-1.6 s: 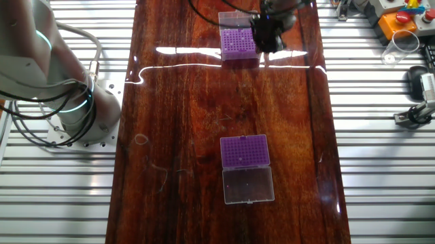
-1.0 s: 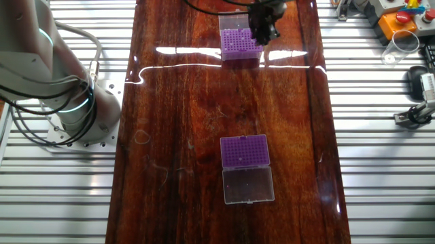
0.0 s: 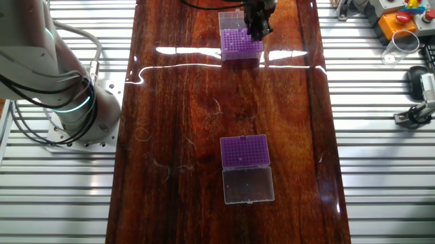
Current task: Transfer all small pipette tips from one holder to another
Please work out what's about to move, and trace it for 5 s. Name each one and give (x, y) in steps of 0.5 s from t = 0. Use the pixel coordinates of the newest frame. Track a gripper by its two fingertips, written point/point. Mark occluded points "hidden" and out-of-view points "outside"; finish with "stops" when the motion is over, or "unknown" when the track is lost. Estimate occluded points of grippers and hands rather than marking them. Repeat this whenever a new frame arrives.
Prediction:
small clear pipette tip: (251, 44) (251, 44) (251, 44) (251, 44) (251, 44) (251, 42) (251, 40) (250, 49) (246, 72) (245, 79) (244, 80)
gripper: (250, 35)/(253, 40) (250, 38)/(251, 41) (251, 40)/(251, 41) (250, 39)/(252, 44) (250, 41)/(251, 42) (251, 39)/(251, 39) (250, 34)/(251, 34) (250, 41)/(250, 41) (244, 67)/(244, 68) (242, 76)/(243, 77) (242, 76)/(242, 77)

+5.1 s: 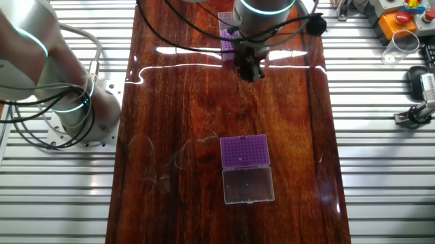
small clear pipette tip: (243, 80) (242, 104) (241, 129) (241, 140) (241, 144) (242, 148) (245, 151) (244, 156) (242, 157) stops
gripper: (242, 76)/(242, 77) (239, 93)/(239, 94) (240, 125)/(240, 126) (239, 140)/(240, 141) (243, 144)/(243, 145) (243, 144)/(243, 145) (246, 148)/(246, 149) (245, 152)/(245, 153) (241, 152)/(242, 153) stops

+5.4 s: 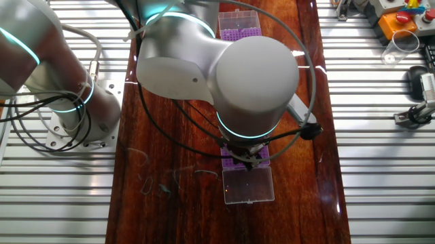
gripper: (238, 153)/(239, 154) (238, 154)/(239, 154) (238, 154)/(239, 155) (238, 153)/(240, 157) (240, 147)/(244, 153) (248, 114)/(252, 120) (249, 90)/(252, 96) (250, 93)/(250, 93) (250, 90)/(250, 90) (249, 62)/(249, 62) (250, 54)/(250, 54)

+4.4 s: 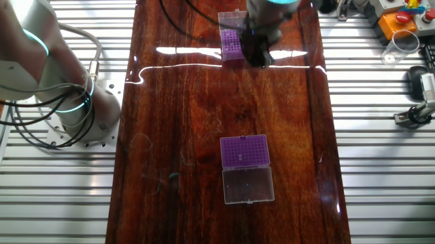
gripper: (249, 68)/(249, 68) (250, 54)/(250, 54) (247, 48)/(247, 48) (238, 33)/(242, 37) (239, 35)/(242, 40) stops

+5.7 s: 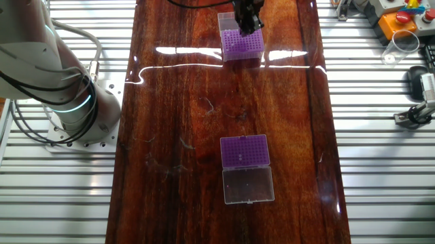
small clear pipette tip: (243, 38) (243, 37) (242, 50) (241, 58) (241, 59) (239, 66) (240, 87) (242, 114) (242, 127) (241, 140) (242, 145)
gripper: (243, 35)/(244, 36) (243, 30)/(243, 30) (243, 46)/(244, 46) (240, 56)/(241, 57) (240, 56)/(240, 57) (240, 62)/(240, 63) (238, 90)/(239, 91) (239, 110)/(240, 111) (240, 111)/(240, 112) (242, 133)/(242, 134) (242, 140)/(243, 141)

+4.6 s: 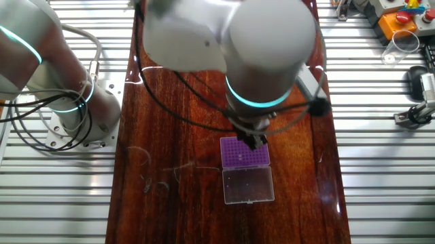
small clear pipette tip: (241, 140) (242, 146) (242, 150) stops
gripper: (241, 133)/(242, 134) (242, 140)/(243, 141) (243, 147)/(243, 148) (242, 149)/(242, 150) (241, 149)/(242, 150) (240, 150)/(241, 150) (240, 150)/(241, 151) (240, 151)/(241, 151) (240, 151)/(241, 152) (239, 150)/(242, 153) (239, 144)/(244, 150)

